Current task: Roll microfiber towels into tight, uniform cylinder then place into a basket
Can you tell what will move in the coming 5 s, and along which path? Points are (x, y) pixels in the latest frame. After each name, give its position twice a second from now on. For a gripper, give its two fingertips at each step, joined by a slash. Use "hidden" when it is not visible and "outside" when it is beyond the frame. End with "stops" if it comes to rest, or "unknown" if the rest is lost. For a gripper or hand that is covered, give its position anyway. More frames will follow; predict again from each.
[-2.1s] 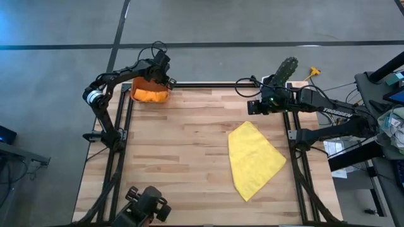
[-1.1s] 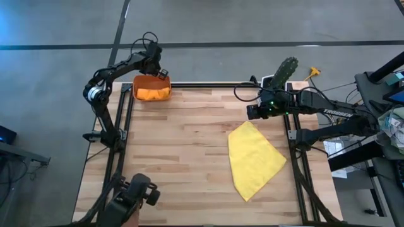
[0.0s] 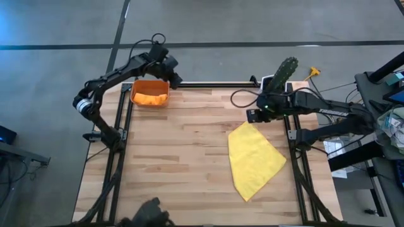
yellow microfiber towel: (253, 160) (253, 160) (253, 160) (253, 160) (253, 160) (252, 160) (251, 157) (236, 128) (217, 105) (210, 100) (211, 100)
robot's left gripper: (180, 79)/(181, 80) (183, 82)/(183, 83) (175, 84)/(176, 85) (175, 88)/(175, 89) (174, 89)/(175, 90) (175, 87)/(176, 88) (180, 80)/(181, 81) (199, 78)/(199, 79) (207, 70)/(207, 73) (207, 75)/(206, 80) (209, 72)/(208, 77)
robot's right gripper: (252, 119)/(253, 119) (246, 132)/(248, 131) (244, 130)/(252, 128) (248, 124)/(255, 121) (245, 128)/(251, 125) (242, 129)/(246, 126) (241, 122)/(242, 122) (234, 101)/(234, 101) (219, 84)/(219, 84) (208, 78)/(208, 78) (208, 78)/(208, 78)

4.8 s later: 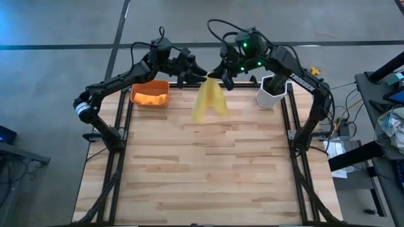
yellow microfiber towel: (210, 99) (213, 100) (208, 95) (204, 92) (200, 90) (198, 88) (199, 87) (197, 85) (193, 68) (190, 62) (187, 62)
robot's left gripper: (208, 74)/(206, 79) (209, 74)/(209, 79) (208, 76)/(208, 76) (203, 74)/(203, 74) (200, 68)/(200, 68) (199, 64)/(199, 64) (199, 64)/(199, 64) (198, 60)/(198, 60) (192, 44)/(192, 44) (186, 36)/(186, 36) (182, 39)/(182, 39)
robot's right gripper: (208, 76)/(208, 76) (207, 77)/(207, 77) (206, 78)/(206, 78) (207, 81)/(207, 81) (207, 85)/(208, 81) (200, 78)/(202, 73) (196, 78)/(199, 74) (199, 89)/(202, 84) (201, 81)/(205, 77) (190, 76)/(198, 70) (196, 68)/(205, 63)

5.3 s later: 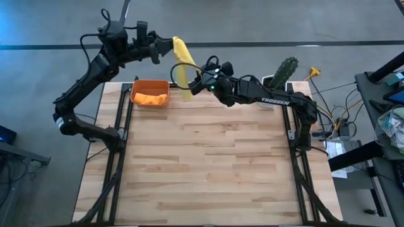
yellow microfiber towel: (184, 66) (183, 66) (182, 66) (182, 65) (190, 77) (197, 89) (205, 102) (236, 129) (218, 129) (224, 134) (220, 134)
robot's left gripper: (178, 40)/(178, 40) (172, 38)/(172, 38) (172, 37)/(172, 37) (172, 37)/(172, 37) (172, 38)/(172, 38) (177, 53)/(177, 53) (180, 74)/(181, 76) (182, 105)/(181, 107) (198, 86)/(195, 90) (212, 105)/(208, 107) (213, 108)/(209, 112)
robot's right gripper: (197, 71)/(206, 67) (200, 76)/(209, 72) (199, 78)/(204, 75) (200, 77)/(202, 76) (205, 73)/(205, 73) (210, 81)/(210, 81) (224, 94)/(224, 94) (226, 106)/(226, 106) (228, 115)/(228, 115) (224, 119)/(224, 119) (225, 119)/(225, 119)

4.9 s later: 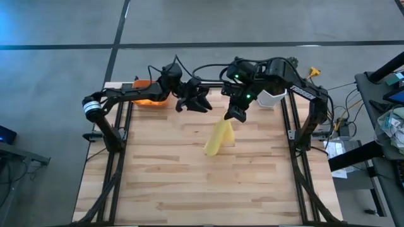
yellow microfiber towel: (220, 134) (220, 134) (220, 134) (219, 130) (219, 126) stops
robot's left gripper: (211, 109)/(207, 111) (218, 107)/(215, 111) (221, 111)/(219, 115) (224, 108)/(223, 113) (219, 108)/(219, 113) (213, 116)/(212, 120) (214, 117)/(213, 121) (213, 118)/(211, 122) (214, 118)/(213, 122) (215, 120)/(214, 123) (215, 124)/(214, 125)
robot's right gripper: (225, 119)/(225, 119) (225, 119)/(225, 119) (224, 118)/(224, 118) (222, 114)/(222, 114) (223, 109)/(223, 109) stops

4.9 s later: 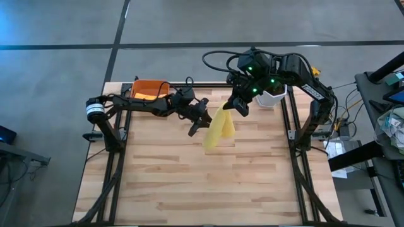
yellow microfiber towel: (219, 126) (216, 128) (214, 122) (203, 120) (199, 107) (198, 129) (196, 152) (198, 160) stops
robot's left gripper: (215, 123)/(214, 126) (210, 122)/(210, 122) (186, 108)/(186, 108) (170, 99)/(170, 99) (169, 84)/(169, 84) (165, 103)/(165, 103) (159, 154)/(159, 154) (169, 156)/(169, 156) (168, 153)/(168, 153) (169, 148)/(169, 148) (172, 146)/(172, 146)
robot's right gripper: (223, 109)/(223, 109) (226, 111)/(226, 111) (231, 118)/(231, 118) (232, 126)/(232, 126) (236, 96)/(236, 96) (235, 109)/(235, 109) (227, 168)/(227, 168) (230, 176)/(230, 176) (230, 168)/(230, 168) (230, 158)/(230, 158) (228, 158)/(228, 158)

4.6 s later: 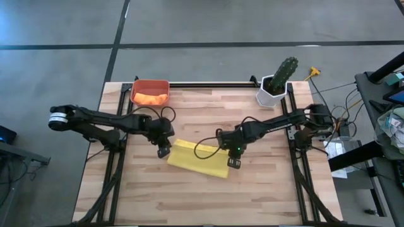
robot's left gripper: (171, 146)/(171, 146) (172, 146)/(172, 146) (174, 145)/(174, 145) (173, 140)/(174, 143) (172, 137)/(173, 142) (174, 148)/(173, 153) (176, 155)/(176, 159) (170, 160)/(170, 164) (171, 163)/(171, 167) (183, 151)/(183, 156) (181, 145)/(182, 149)
robot's right gripper: (231, 158)/(231, 157) (228, 158)/(228, 158) (229, 158)/(229, 158) (229, 159)/(231, 155) (234, 158)/(237, 153) (225, 153)/(227, 149) (221, 156)/(224, 153) (220, 158)/(223, 155) (222, 154)/(225, 150) (220, 148)/(224, 145) (222, 157)/(226, 155)

